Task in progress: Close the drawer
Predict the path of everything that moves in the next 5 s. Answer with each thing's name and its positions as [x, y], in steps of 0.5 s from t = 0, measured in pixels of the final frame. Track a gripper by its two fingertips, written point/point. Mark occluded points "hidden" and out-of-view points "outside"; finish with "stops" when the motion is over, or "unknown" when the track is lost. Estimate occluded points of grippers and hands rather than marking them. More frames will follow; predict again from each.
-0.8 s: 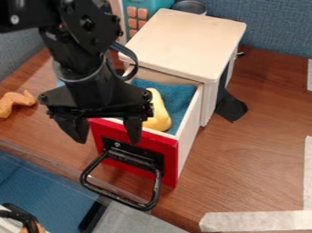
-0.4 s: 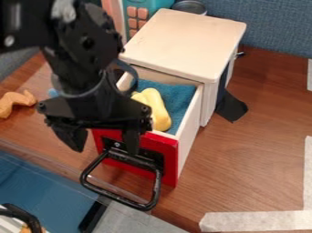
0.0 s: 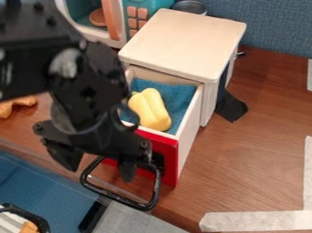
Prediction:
red-fronted wooden drawer: [146, 132] [146, 132] [146, 132] [146, 132] [149, 128] [153, 122] [157, 114] [162, 105] [166, 96] [170, 87] [173, 82]
yellow toy bell pepper: [150, 109] [150, 109] [150, 109] [150, 109] [152, 106] [155, 100] [159, 92] hidden hidden hidden hidden
black robot gripper: [73, 171]/[128, 181] [67, 190]/[118, 203] [61, 209]/[109, 224] [72, 216]/[118, 230] [77, 209]/[121, 223] [81, 199]/[125, 213] [88, 189]/[130, 202] [95, 177]/[137, 189] [102, 164]/[143, 175] [109, 151]/[149, 161] [114, 144]/[152, 153]

